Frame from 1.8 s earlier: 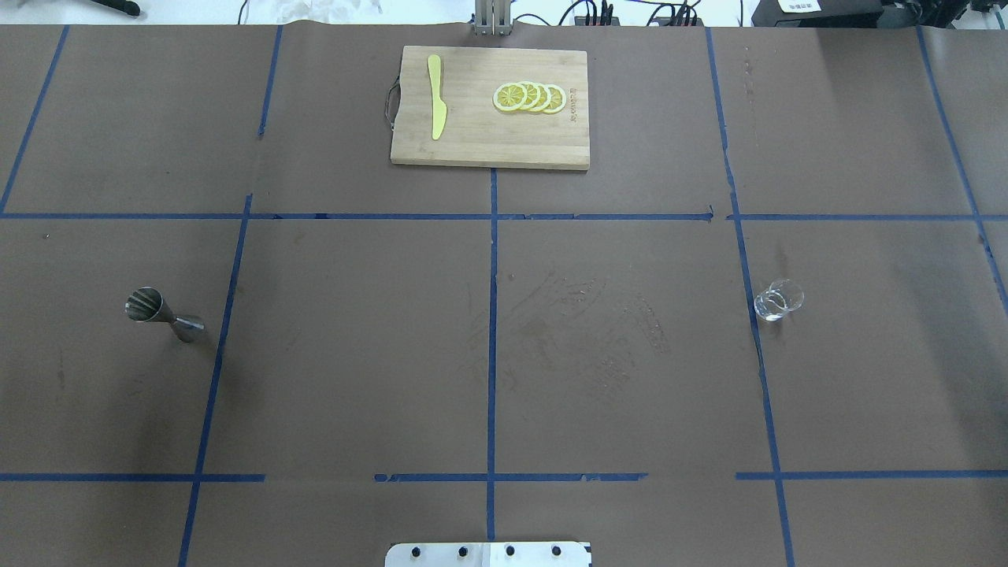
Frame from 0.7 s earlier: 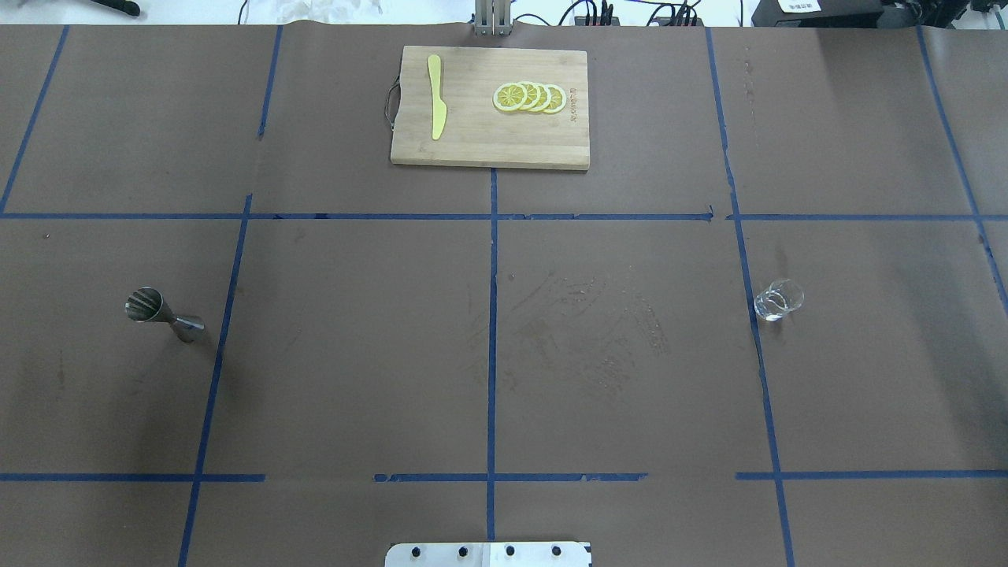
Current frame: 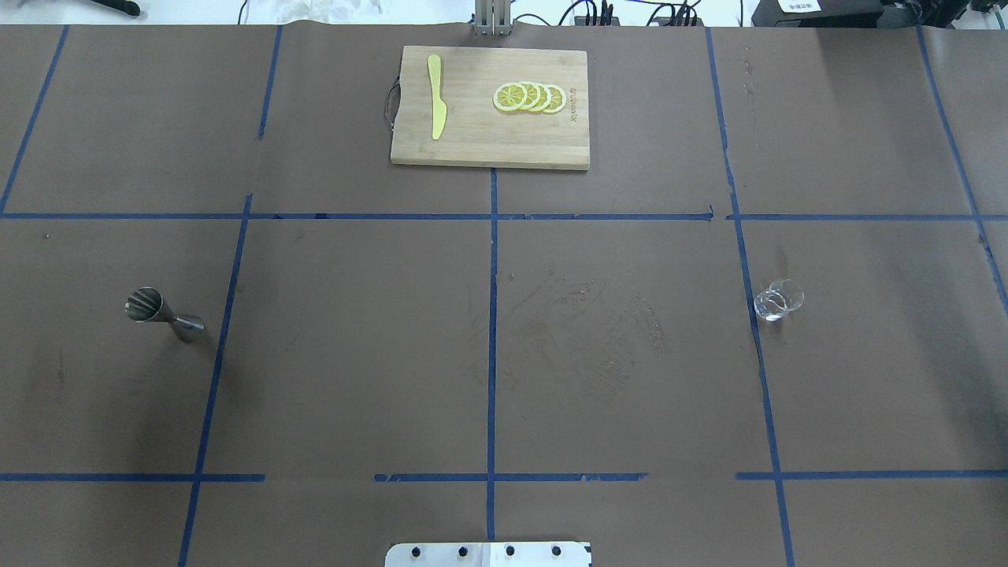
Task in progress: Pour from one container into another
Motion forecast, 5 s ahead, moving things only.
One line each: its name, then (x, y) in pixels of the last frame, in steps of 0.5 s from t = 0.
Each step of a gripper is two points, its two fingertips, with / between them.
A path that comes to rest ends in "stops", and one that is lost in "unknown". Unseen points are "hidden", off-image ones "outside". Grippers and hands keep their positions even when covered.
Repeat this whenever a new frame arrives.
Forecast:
robot's left gripper: outside outside outside outside outside outside outside/(7, 275) (23, 253)/(66, 279) (26, 253)/(83, 272) (21, 264)/(83, 279) (61, 282)/(120, 297)

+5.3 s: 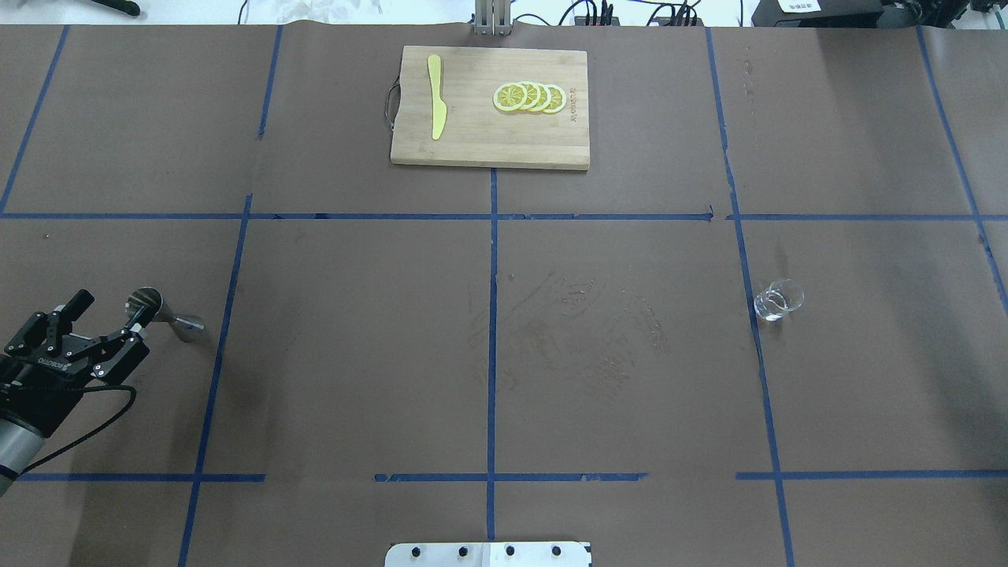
robot's left gripper: (90, 293)/(147, 308) (104, 300)/(161, 315) (114, 305)/(171, 320) (133, 309)/(188, 325) (141, 311)/(194, 327) (150, 318)/(200, 336) (150, 315)/(199, 334) (143, 304)/(192, 321) (153, 301)/(189, 314) stops

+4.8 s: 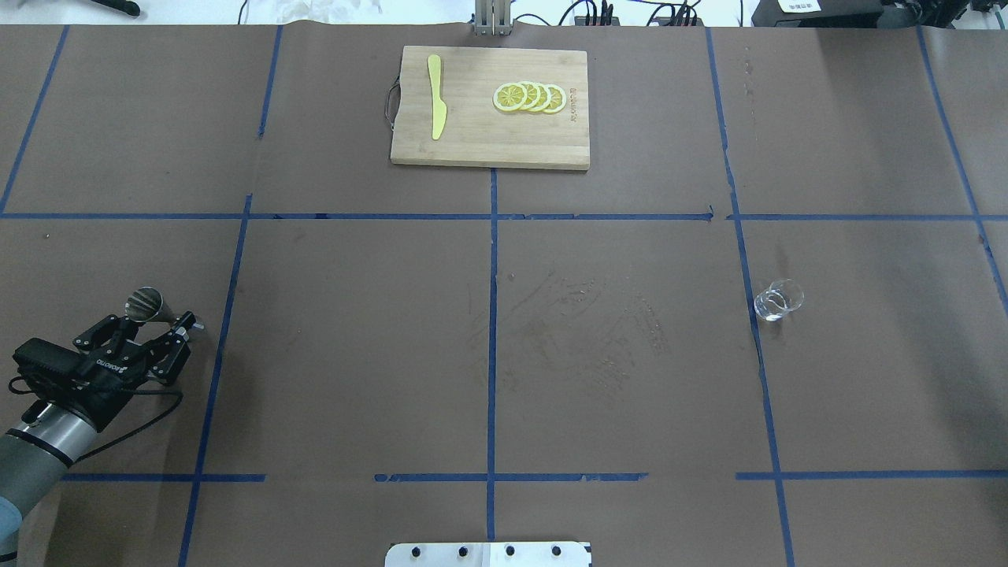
metal jigger: (164, 315) (162, 314) (161, 314) (163, 316) (166, 317) (193, 292) (293, 254) (404, 224) (478, 211) (497, 212) (500, 217)
robot's left gripper: (158, 304)/(192, 316) (160, 304)/(192, 315) (172, 308)/(184, 313) (173, 312)/(185, 319) (181, 309)/(191, 318) (202, 288)/(210, 300) (314, 247)/(319, 261) (419, 226)/(423, 239) (486, 218)/(489, 232) (500, 217)/(502, 231) (502, 224)/(505, 237)
robot's right gripper: outside outside outside outside outside outside outside outside outside outside (984, 204)/outside

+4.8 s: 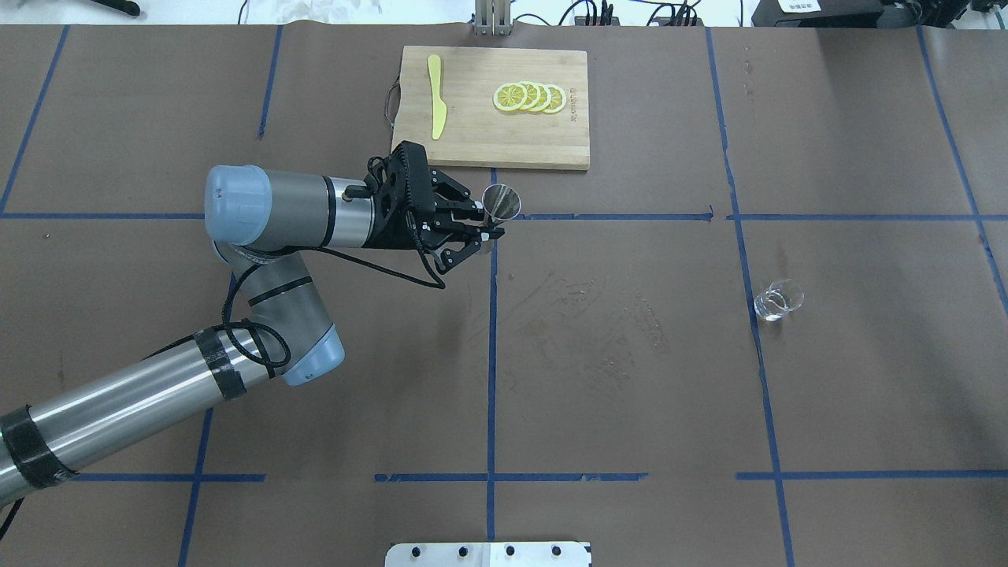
metal jigger: (499, 214) (501, 221) (498, 225) (494, 227) (490, 229) stops
robot's left gripper: (501, 220)/(504, 234) (502, 227)/(505, 240) (501, 230)/(504, 244) (498, 232)/(501, 245) (495, 233)/(498, 246) (491, 235)/(494, 248) stops
robot's right gripper: outside (918, 219)/(985, 226) (851, 241)/(918, 250) (794, 256)/(861, 267) (779, 257)/(845, 269) (778, 264)/(842, 276) (770, 273)/(832, 285) (769, 282)/(831, 292) (765, 288)/(827, 297) (754, 291)/(814, 299) (758, 293)/(816, 301)

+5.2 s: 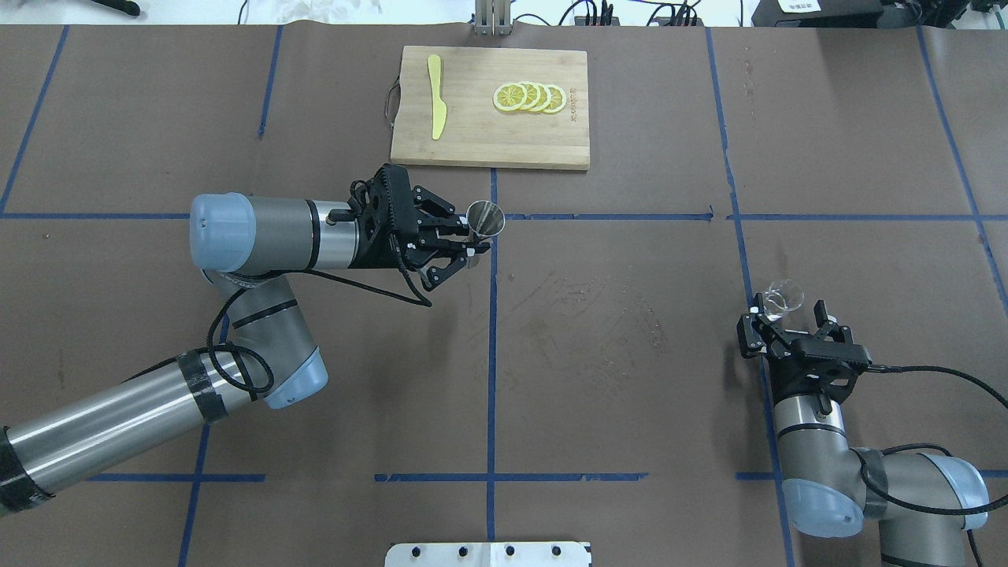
small clear glass cup: (778, 301) (784, 301) (785, 299) (776, 292) (765, 284) (710, 266) (635, 227) (590, 193) (574, 179) (555, 178) (544, 182)
robot's right gripper: (758, 294)/(816, 301) (765, 292)/(804, 296) (768, 291)/(800, 295) (768, 288)/(801, 291) (744, 277)/(779, 275) (689, 258)/(724, 254) (609, 225)/(646, 219) (571, 189)/(609, 178) (556, 177)/(593, 163) (545, 180)/(579, 163) (535, 186)/(567, 167)

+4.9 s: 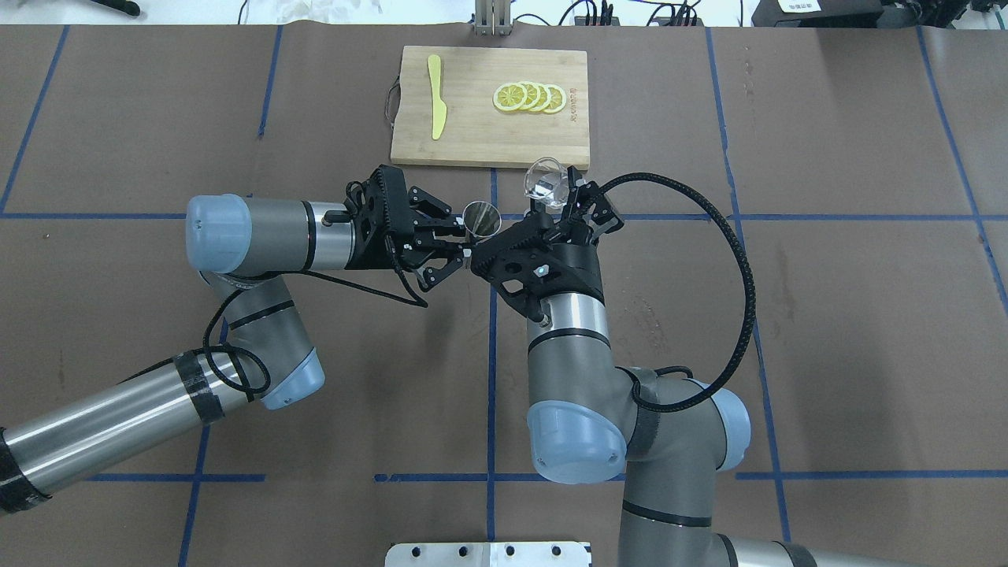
small clear glass cup: (547, 183) (530, 180) (523, 182) (518, 185) (514, 187) (513, 189) (513, 190) (511, 191) (508, 188) stops
robot's right gripper: (538, 186)/(570, 167) (521, 184)/(552, 163) (519, 187)/(549, 166) (514, 191)/(542, 169) (513, 192)/(539, 169) (513, 193)/(537, 169) (514, 195)/(536, 171) (513, 195)/(534, 170) (506, 192)/(524, 166) (505, 188)/(520, 161) (506, 187)/(519, 159)

